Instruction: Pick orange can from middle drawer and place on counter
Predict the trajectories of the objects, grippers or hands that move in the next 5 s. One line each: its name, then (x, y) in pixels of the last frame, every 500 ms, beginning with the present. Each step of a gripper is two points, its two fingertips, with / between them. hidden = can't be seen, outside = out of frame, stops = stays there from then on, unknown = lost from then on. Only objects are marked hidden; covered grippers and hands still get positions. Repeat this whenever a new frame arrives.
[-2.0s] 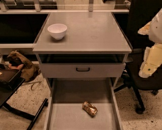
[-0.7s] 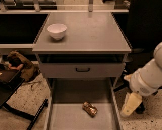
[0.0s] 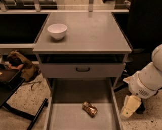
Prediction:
robot gripper with yellow fingers: (122, 117)/(124, 80) (115, 119)/(120, 86) (104, 117)/(112, 90) (103, 114)/(113, 88) (102, 116)/(111, 90) (97, 119)/(107, 95) (92, 122)/(103, 99) (90, 122)/(100, 99) (84, 123)/(94, 101) (76, 121)/(87, 101) (76, 119)/(87, 99)

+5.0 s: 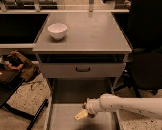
orange can: (90, 109) (90, 109) (90, 109) (90, 109) (90, 109) (89, 108) (87, 106) (87, 106) (86, 107) (85, 107) (85, 104)
robot gripper with yellow fingers: (76, 119)/(87, 99) (78, 116)/(90, 98) (80, 112)/(93, 96) (82, 112)/(95, 97) (82, 117)/(96, 100) (82, 120)/(96, 103) (80, 121)/(94, 105) (82, 117)/(91, 105) (83, 116)/(90, 106) (83, 116)/(90, 107) (83, 112)/(90, 103)

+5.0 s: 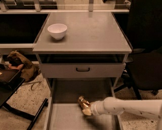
orange can: (85, 104) (83, 90) (86, 86) (91, 85) (96, 85) (96, 68) (97, 52) (94, 48) (87, 36) (83, 34) (81, 34)
robot gripper with yellow fingers: (83, 112)/(90, 103) (82, 98)/(89, 90) (85, 94)/(92, 85) (90, 94)/(97, 85) (95, 93)/(102, 84) (96, 78)/(102, 69) (96, 62)/(103, 53) (94, 58)/(101, 49) (87, 47)/(94, 37) (83, 43)/(89, 35) (81, 43)/(87, 35)

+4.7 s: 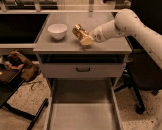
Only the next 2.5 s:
orange can: (81, 33) (81, 35) (81, 36) stops
robot gripper with yellow fingers: (81, 42)/(87, 35) (81, 43)/(87, 35) (82, 44)/(87, 35) (81, 45)/(89, 34) (80, 47)/(92, 33) (79, 48)/(93, 32)

